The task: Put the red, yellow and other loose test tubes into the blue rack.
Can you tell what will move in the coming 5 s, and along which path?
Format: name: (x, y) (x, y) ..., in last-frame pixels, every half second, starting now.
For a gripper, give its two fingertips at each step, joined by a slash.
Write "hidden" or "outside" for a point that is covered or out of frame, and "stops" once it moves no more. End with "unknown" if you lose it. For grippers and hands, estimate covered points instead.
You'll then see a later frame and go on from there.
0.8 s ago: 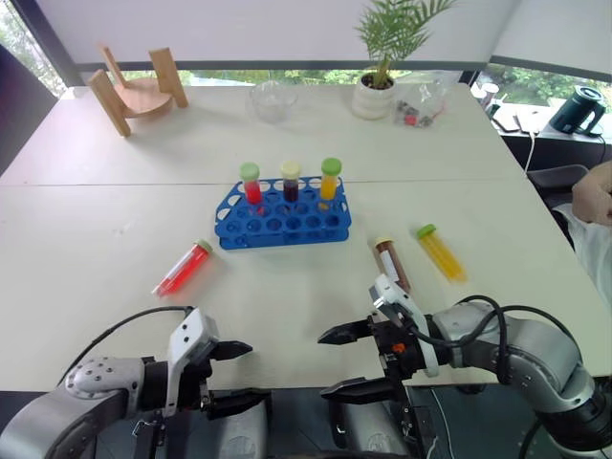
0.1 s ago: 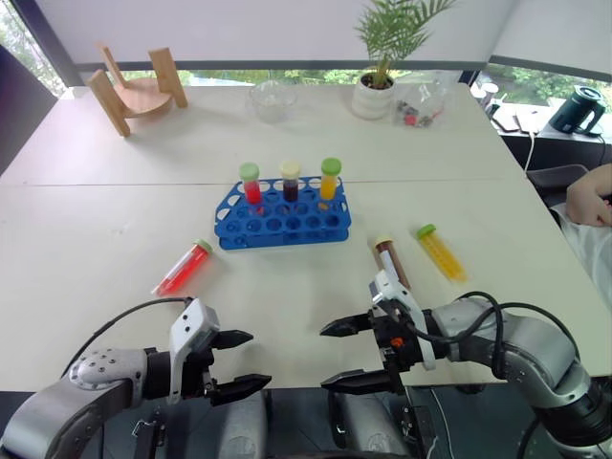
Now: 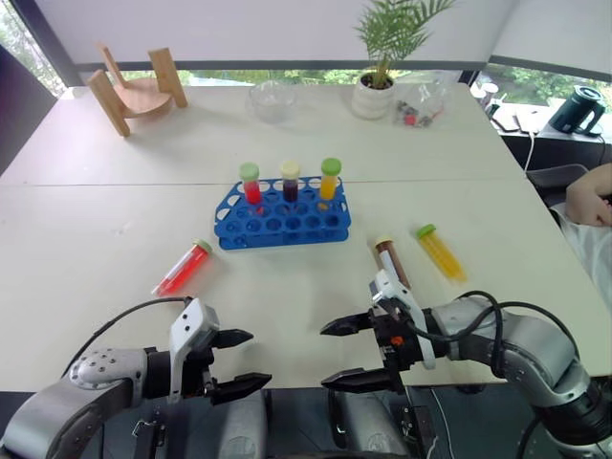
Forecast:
yellow test tube with green cap: (441, 253) (443, 252) (442, 251) (441, 249) (348, 189) (327, 189) (327, 204) (321, 208) (321, 208) (318, 208) hidden
brown test tube with cream cap: (392, 267) (392, 267) (389, 266) (386, 265) (385, 264) (384, 264) (383, 264) (382, 263) (382, 263) (360, 253) (296, 215)
red test tube with green cap: (183, 269) hidden hidden (175, 275) (174, 272) (172, 272) stops
left gripper: (254, 336)/(273, 376) (258, 270)/(274, 315) (256, 259)/(270, 306) (254, 249)/(266, 298) (202, 228)/(218, 268) (203, 220)/(220, 257) (208, 219)/(227, 255) (231, 225)/(245, 270) (251, 232)/(266, 277) (237, 231)/(256, 273) (193, 211)/(213, 249)
right gripper: (319, 333)/(320, 383) (414, 188)/(397, 225) (426, 214)/(411, 237) (437, 239)/(426, 249) (356, 176)/(336, 183) (337, 176)/(316, 184) (338, 186)/(309, 198) (404, 183)/(381, 218) (383, 233)/(368, 251) (356, 242)/(346, 255) (299, 200)/(284, 215)

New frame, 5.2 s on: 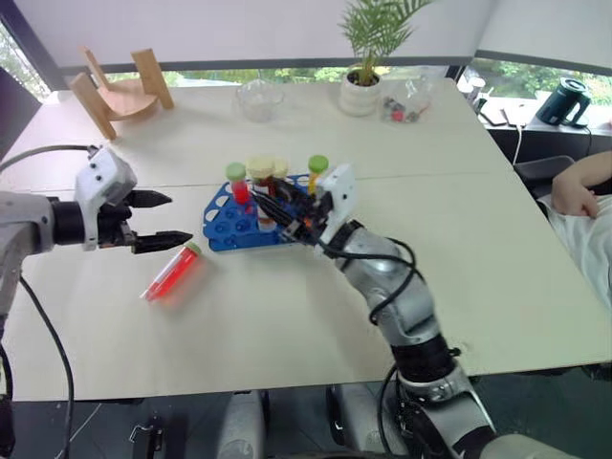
yellow test tube with green cap: hidden hidden (318, 208) hidden (322, 208) (325, 209) (328, 209) stops
brown test tube with cream cap: (263, 194) (271, 196) (274, 209) (278, 214) (280, 213) (283, 213) (287, 213) stops
red test tube with green cap: (171, 272) (167, 275) (166, 275) (166, 275) (169, 273) (189, 247) (213, 214) (237, 182) (243, 195) (244, 204) (245, 213)
left gripper: (173, 200)/(193, 235) (187, 213)/(207, 249) (189, 214)/(208, 250) (164, 199)/(188, 232) (176, 268)/(185, 276) (195, 237)/(205, 245) (215, 201)/(227, 208) (236, 164)/(250, 171) (239, 175)/(258, 187) (237, 181)/(263, 199) (235, 187)/(268, 210)
right gripper: (269, 178)/(250, 191) (278, 184)/(259, 197) (281, 198)/(261, 208) (273, 163)/(235, 207) (283, 250)/(283, 314) (297, 247)/(293, 304) (315, 233)/(308, 284) (333, 219)/(322, 264) (331, 218)/(321, 263) (330, 217)/(318, 261) (328, 216)/(315, 260)

